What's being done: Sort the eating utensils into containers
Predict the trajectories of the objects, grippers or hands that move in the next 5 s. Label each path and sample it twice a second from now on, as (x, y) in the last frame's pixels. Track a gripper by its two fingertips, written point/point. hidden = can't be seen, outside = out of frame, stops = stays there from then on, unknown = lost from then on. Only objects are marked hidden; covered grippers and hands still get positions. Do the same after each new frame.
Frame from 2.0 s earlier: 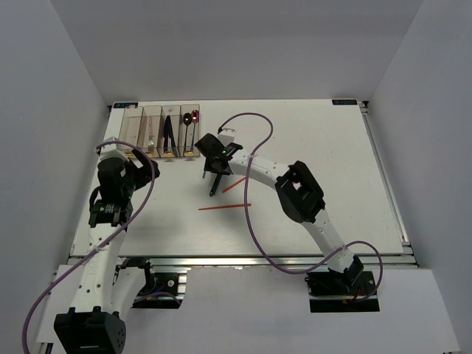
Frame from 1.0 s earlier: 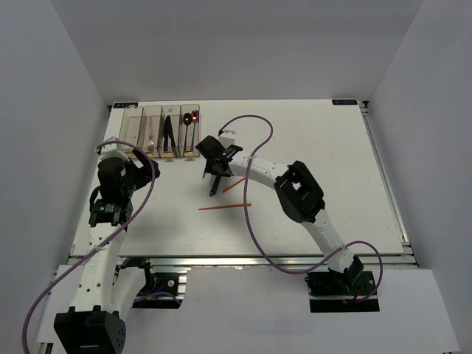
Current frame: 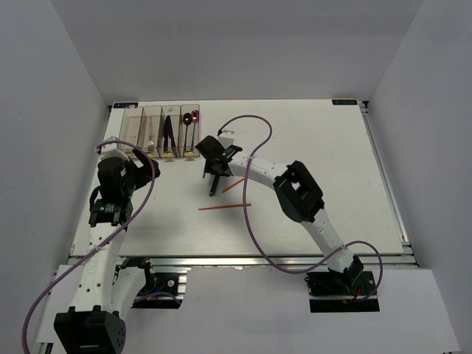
dark-handled fork: (218, 173) (217, 173) (217, 174) (216, 175) (213, 179) (204, 173) (195, 177) (190, 170) (161, 128) (149, 129) (147, 135)
robot's left gripper: (133, 173)/(155, 162) (134, 173)/(155, 162) (134, 173)/(155, 162) (134, 173)/(156, 162) (147, 172)/(166, 161) (176, 168)/(184, 159) (191, 169)/(197, 164) (189, 159)/(189, 159) (144, 95)/(144, 95) (151, 106)/(152, 106) (139, 113)/(148, 114)
robot's right gripper: (211, 169)/(222, 171) (209, 169)/(220, 171) (207, 170)/(218, 172) (215, 174)/(217, 174) (214, 182)/(216, 182) (201, 171)/(203, 170) (193, 175)/(194, 175) (193, 176)/(200, 174) (262, 166)/(273, 168) (266, 185)/(276, 185) (263, 183)/(276, 184)

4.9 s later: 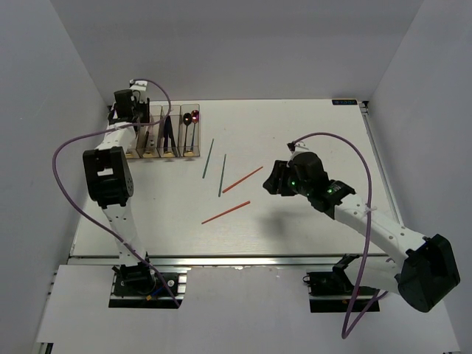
orange chopstick: (226, 212) (226, 212) (226, 212) (226, 212) (231, 217) (228, 216) (204, 204) (194, 191) hidden hidden (134, 133)
robot's left gripper: (139, 115)/(147, 116) (117, 93)/(140, 85) (125, 181)/(147, 169) (131, 180)/(153, 169) (137, 179)/(159, 169) (184, 191)/(195, 183) (192, 185)/(199, 180) (187, 171)/(187, 171) (125, 93)/(125, 93) (117, 102)/(118, 102) (114, 106)/(130, 104)
robot's right gripper: (264, 184)/(275, 184) (241, 180)/(264, 182) (225, 198)/(236, 202) (233, 206)/(241, 210) (238, 209)/(238, 209) (223, 199)/(223, 199) (197, 190)/(197, 190) (200, 191)/(209, 188) (253, 190)/(264, 190) (249, 200)/(262, 198) (241, 183)/(262, 184)

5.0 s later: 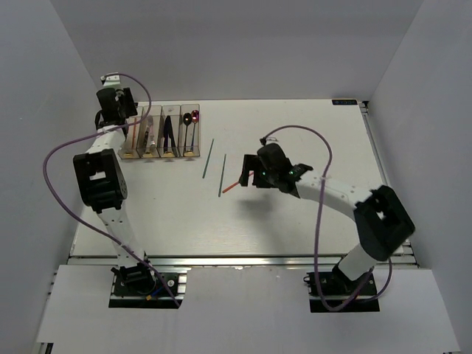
orange chopstick: (243, 179) (243, 179) (243, 179) (245, 181) (230, 181) (215, 180) (198, 173) (158, 147) (132, 132) stops
robot's left gripper: (114, 106)/(130, 104) (95, 122)/(116, 105) (116, 167)/(135, 152) (120, 164)/(140, 150) (168, 164)/(184, 155) (209, 179)/(218, 173) (205, 163)/(205, 163) (121, 97)/(121, 97) (124, 117)/(125, 117) (106, 116)/(129, 112) (98, 146)/(120, 131)
robot's right gripper: (240, 180)/(261, 181) (242, 168)/(256, 174) (232, 174)/(245, 181) (240, 182)/(242, 184) (248, 194)/(248, 194) (214, 185)/(214, 185) (216, 186)/(221, 185) (255, 186)/(267, 186) (250, 192)/(261, 191) (233, 178)/(252, 179) (209, 167)/(224, 167)

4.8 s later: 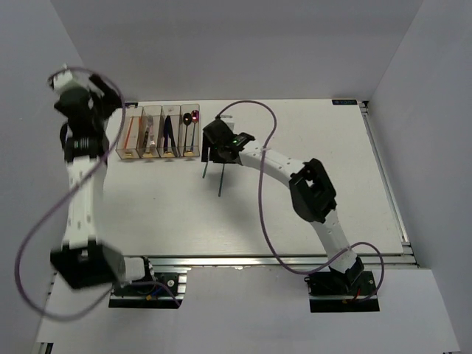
green chopstick: (222, 176) (222, 178) (223, 191) (215, 191) (212, 183) (214, 182) (213, 183) hidden hidden hidden (130, 129)
robot's left gripper: (91, 109)/(113, 93) (120, 171)/(141, 157) (151, 171)/(167, 159) (200, 177)/(208, 169) (200, 176)/(208, 167) (197, 170)/(205, 161) (209, 169)/(212, 166) (185, 118)/(185, 118) (117, 101)/(117, 101) (116, 109)/(117, 109) (116, 103)/(128, 103)
robot's right gripper: (206, 159)/(225, 159) (218, 177)/(222, 177) (235, 201)/(235, 201) (211, 191)/(211, 191) (211, 186)/(211, 186) (217, 182)/(217, 182) (210, 186)/(210, 186) (242, 173)/(257, 177) (251, 185)/(267, 187) stops

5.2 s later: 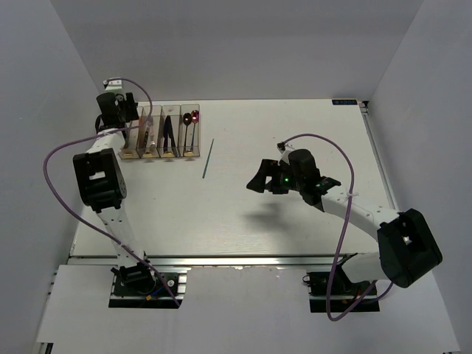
robot's left gripper: (117, 110)/(133, 108) (131, 89)/(148, 86) (216, 142)/(225, 144) (202, 157)/(215, 159) (201, 162)/(214, 164) (211, 165)/(211, 165) (182, 118)/(182, 118) (134, 99)/(134, 99) (130, 103)/(130, 103) (130, 115)/(130, 115) (131, 122)/(131, 122)
robot's right gripper: (248, 185)/(264, 186) (255, 183)/(272, 184) (264, 184)/(282, 185) (265, 186)/(284, 187) (265, 187)/(284, 187) (266, 187)/(285, 187) (266, 186)/(285, 186) (264, 186)/(282, 185) (262, 188)/(281, 187) stops

